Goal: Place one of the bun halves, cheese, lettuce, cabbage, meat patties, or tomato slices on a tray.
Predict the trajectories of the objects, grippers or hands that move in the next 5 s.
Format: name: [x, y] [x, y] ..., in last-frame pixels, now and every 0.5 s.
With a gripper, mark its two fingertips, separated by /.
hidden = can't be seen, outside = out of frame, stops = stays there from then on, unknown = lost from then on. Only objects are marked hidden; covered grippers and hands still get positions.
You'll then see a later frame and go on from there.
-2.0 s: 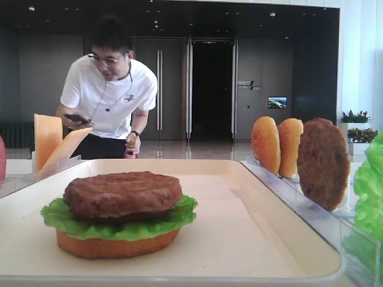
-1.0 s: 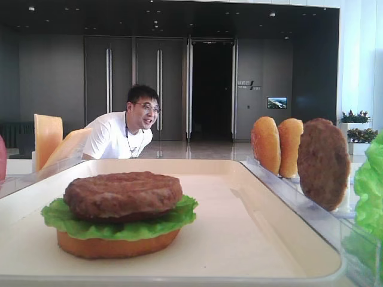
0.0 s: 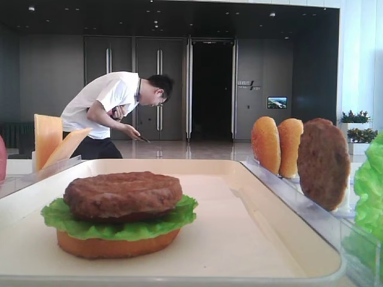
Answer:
black robot gripper: outside outside outside outside outside outside outside outside [0, 91]/[38, 90] [27, 90]/[72, 88] [46, 102]/[91, 100]

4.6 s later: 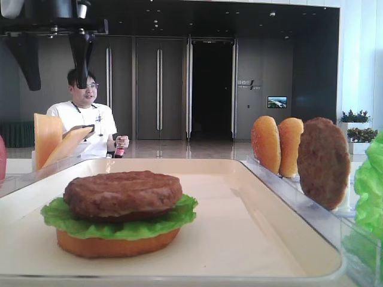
orange cheese slice: [65, 151] [65, 151] [65, 151] [65, 151] [64, 151] [64, 151] [63, 151] [63, 150] [62, 150] [68, 128] [74, 105]
black robot gripper: [35, 90]/[83, 88] [50, 107]/[95, 105] [59, 124]/[102, 121] [58, 137]/[101, 135] [56, 141]/[98, 139] [57, 141]/[95, 139] [62, 141]/[94, 139] [66, 141]/[91, 139] [71, 141]/[87, 139] [72, 114]/[83, 113] [74, 87]/[79, 86]

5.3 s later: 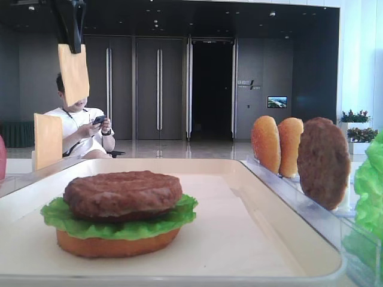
orange cheese slice: [74, 74] [21, 48] hidden hidden [12, 41] [93, 41] [92, 82] [88, 109] [101, 119] [114, 129] [116, 135]
black robot gripper: [72, 53]/[76, 53] [19, 21]/[24, 20] outside outside outside [95, 11]/[102, 7] [75, 50]/[83, 45] [72, 76]/[79, 71] [83, 87]/[90, 82] [94, 98]/[101, 92] [96, 103]/[103, 98]

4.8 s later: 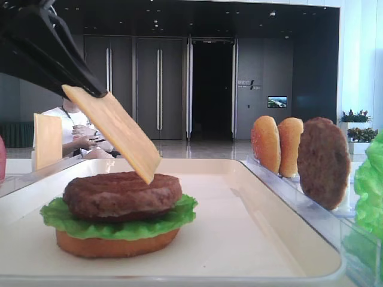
orange cheese slice: [117, 132] [116, 140] [116, 143] [115, 144] [103, 152] [92, 163] [91, 173] [90, 179] stops
black robot gripper: [96, 100]/[103, 94] [96, 108]/[103, 103] [96, 112]/[103, 107] [94, 113]/[103, 107] [75, 126]/[97, 112] [56, 146]/[97, 111] [36, 162]/[93, 117] [17, 164]/[84, 117] [12, 124]/[74, 90] [19, 67]/[70, 49] [7, 56]/[55, 45]

